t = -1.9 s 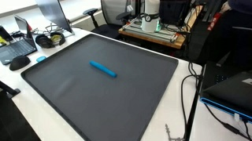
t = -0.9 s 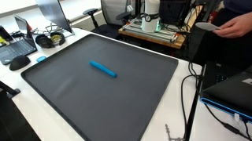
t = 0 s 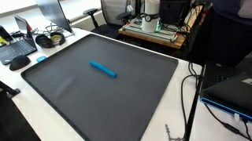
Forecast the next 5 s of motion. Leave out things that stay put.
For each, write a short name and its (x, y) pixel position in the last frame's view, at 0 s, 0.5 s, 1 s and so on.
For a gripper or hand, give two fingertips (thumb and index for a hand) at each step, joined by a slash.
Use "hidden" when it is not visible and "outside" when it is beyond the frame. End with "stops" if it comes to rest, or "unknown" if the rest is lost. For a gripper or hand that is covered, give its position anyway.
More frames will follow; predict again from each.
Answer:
white dough scraper: hidden hidden hidden hidden hidden hidden hidden (110, 3) (102, 9) (100, 15) (107, 23)
human hand: outside outside outside outside outside outside outside outside (219, 5)/(218, 13) (228, 3)/(226, 11) (229, 4)/(227, 11)
gripper: outside outside outside outside outside outside outside (110, 2)/(110, 2) (103, 13)/(104, 13) (102, 19)/(103, 19) (119, 24)/(119, 24)

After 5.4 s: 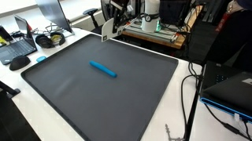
white dough scraper: (111, 30) (108, 35) (109, 45) (109, 55) (109, 60) (109, 64) (109, 69) (109, 69) stops
human hand: (230, 4)/(227, 11) (227, 3)/(225, 10) (225, 3)/(223, 10) (224, 4)/(222, 10) (224, 3)/(222, 8) (223, 1)/(221, 5) (223, 0)/(221, 2) (222, 1)/(221, 4) (222, 1)/(220, 6) stops
gripper: (113, 32)/(113, 32) (109, 38)/(109, 39) (111, 46)/(111, 46) (111, 56)/(111, 56) (111, 61)/(111, 62) (111, 65)/(111, 65) (110, 68)/(111, 68) (110, 69)/(110, 69) stops

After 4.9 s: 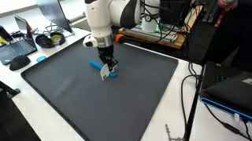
white dough scraper: (108, 71) (108, 71) (108, 71) (105, 68) (102, 65) (100, 63) (100, 64) (101, 66) (101, 67) (101, 68) (100, 70)
human hand: (220, 1)/(220, 6) (224, 2)/(223, 7) (227, 2)/(225, 8) (226, 3)/(224, 8) (224, 3)/(222, 9) stops
gripper: (110, 70)/(111, 71) (110, 70)/(110, 71) (111, 71)/(111, 71) (111, 71)/(111, 71) (104, 65)/(104, 65) (100, 63)/(101, 63) (102, 64)/(103, 65) (103, 66)/(103, 66) (103, 67)/(104, 67) (103, 68)/(103, 68) (103, 70)/(103, 70)

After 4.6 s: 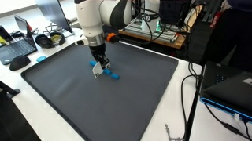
white dough scraper: (101, 68) (100, 70) (96, 71) (92, 66) (90, 62) (91, 61) (93, 62) (94, 63) (94, 64) (94, 65) (94, 69)
gripper: (103, 68)/(103, 68) (103, 70)/(103, 71) (100, 72)/(100, 73) (94, 67)/(94, 67) (92, 62)/(92, 62) (93, 62)/(94, 62) (95, 62)/(95, 63) (96, 63)/(96, 63) (96, 65)/(97, 65) (96, 66)/(96, 66) (97, 70)/(97, 70)

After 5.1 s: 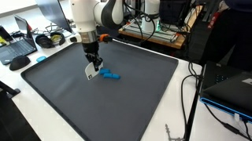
white dough scraper: (94, 70) (93, 68) (88, 61) (89, 60) (89, 60) (90, 59) (91, 61) (92, 62) (92, 64) (91, 66) (90, 63)
gripper: (97, 70)/(97, 70) (95, 69)/(96, 69) (91, 62)/(91, 62) (88, 58)/(89, 59) (89, 58)/(90, 59) (92, 60)/(92, 60) (93, 61)/(94, 61) (94, 63)/(94, 63) (94, 65)/(95, 65) (93, 67)/(94, 68) (90, 66)/(90, 66)

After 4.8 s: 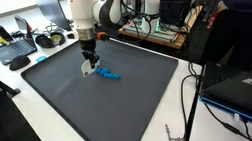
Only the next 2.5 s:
white dough scraper: (90, 67) (89, 58) (87, 49) (107, 40) (120, 28) (118, 14)
human hand: (220, 3)/(218, 9) (220, 3)/(218, 9) (220, 4)/(219, 10) (224, 3)/(223, 10) (232, 3)/(230, 9) (237, 3)/(235, 9)
gripper: (93, 68)/(93, 68) (86, 62)/(86, 62) (89, 51)/(90, 51) (109, 43)/(109, 43) (123, 33)/(123, 33) (115, 13)/(116, 13)

